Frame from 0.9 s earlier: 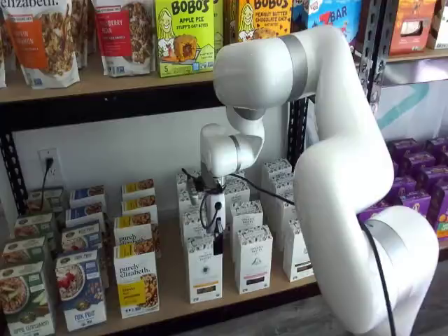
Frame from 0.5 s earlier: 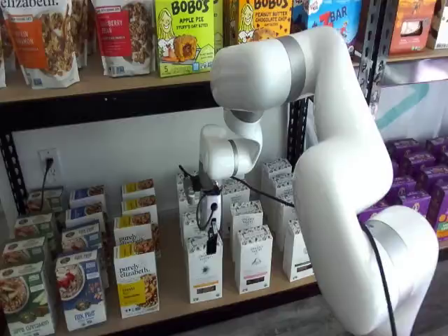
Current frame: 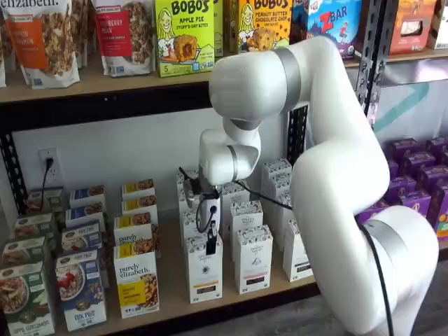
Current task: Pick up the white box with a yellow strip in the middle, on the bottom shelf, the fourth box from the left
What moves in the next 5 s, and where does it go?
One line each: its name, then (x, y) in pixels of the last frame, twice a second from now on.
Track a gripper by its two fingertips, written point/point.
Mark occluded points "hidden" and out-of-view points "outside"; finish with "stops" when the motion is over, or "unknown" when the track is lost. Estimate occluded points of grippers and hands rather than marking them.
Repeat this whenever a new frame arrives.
white box with yellow strip: (204, 269) (204, 269) (204, 269) (204, 269) (204, 269) (204, 270) (204, 270) (206, 274) (208, 276) (211, 276) (215, 276)
gripper: (210, 250)/(204, 230) (212, 249)/(206, 229) (212, 251)/(206, 232) (212, 256)/(206, 237) (211, 259)/(206, 240) (210, 259)/(206, 243) (209, 258)/(206, 246) (210, 260)/(207, 248) (213, 263)/(209, 251) (217, 265)/(213, 252) (221, 267)/(217, 253)

